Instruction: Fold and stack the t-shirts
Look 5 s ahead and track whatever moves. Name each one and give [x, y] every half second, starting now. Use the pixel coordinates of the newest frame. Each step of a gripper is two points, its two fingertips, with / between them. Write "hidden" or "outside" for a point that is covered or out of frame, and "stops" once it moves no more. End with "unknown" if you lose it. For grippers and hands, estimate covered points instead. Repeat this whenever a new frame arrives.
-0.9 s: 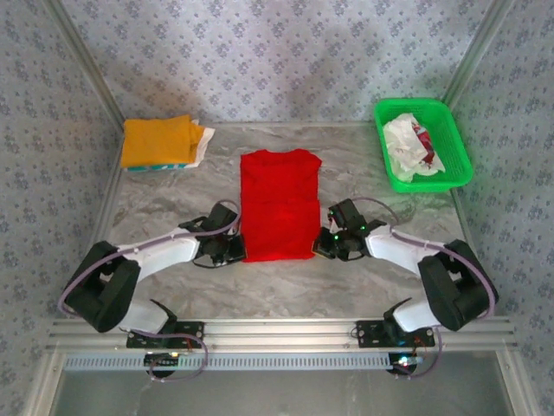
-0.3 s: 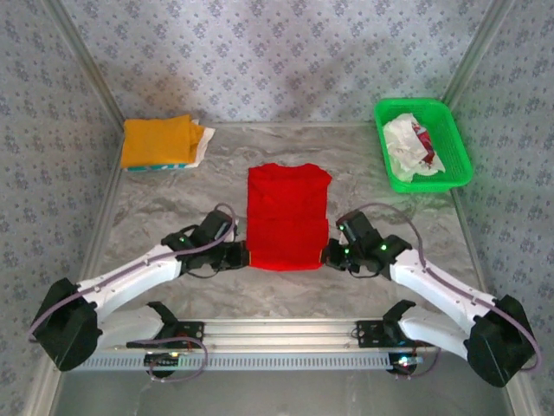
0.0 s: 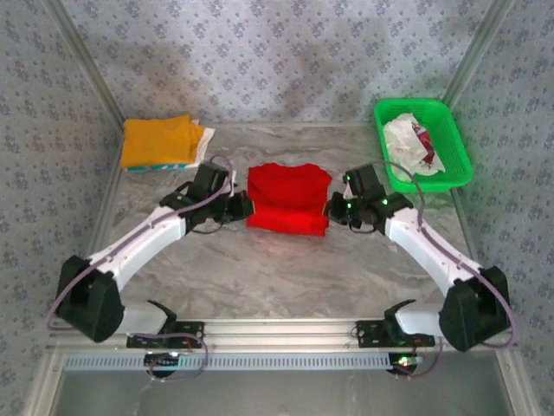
red t-shirt: [288, 198] [288, 187] [287, 183] [286, 183] [285, 186] [287, 203] [290, 209] [290, 210] [291, 208] [285, 206] [257, 180]
robot's left gripper: [240, 200]/[240, 200] [243, 164]/[243, 164] [225, 135]/[243, 132] [244, 163]/[254, 161] [243, 167]/[253, 164] [232, 198]/[245, 193] [222, 199]/[239, 191] [238, 206]/[255, 200] [248, 202]/[258, 199] [254, 198]/[255, 198] [219, 160]/[219, 160]
robot's right gripper: [322, 210]/[323, 210] [321, 169]/[322, 170] [313, 129]/[326, 136] [305, 169]/[306, 169] [306, 182]/[307, 182] [312, 208]/[312, 208] [306, 201]/[306, 201] [320, 210]/[320, 210] [318, 208]/[318, 208] [316, 207]/[317, 207] [315, 175]/[323, 179]

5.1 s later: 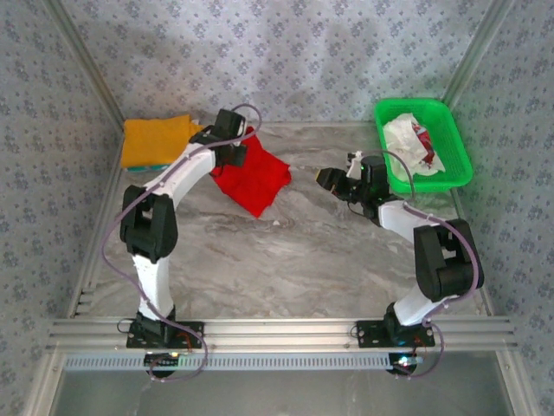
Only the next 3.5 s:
red t-shirt: [251, 173] [220, 146] [192, 116] [180, 127] [168, 137] stops
robot's left gripper: [217, 148]/[217, 148] [186, 122]/[187, 122] [160, 101]/[161, 101] [104, 123]/[124, 122] [56, 156]/[87, 144] [128, 218]/[159, 207] [137, 211]/[167, 202] [139, 210]/[168, 202]
robot's right gripper: [315, 175]/[322, 180] [319, 182]/[327, 187] [326, 194]/[334, 200] [328, 196]/[337, 203] [324, 183]/[334, 188] [351, 184]/[379, 187] [374, 196]/[402, 199] [366, 205]/[395, 204]

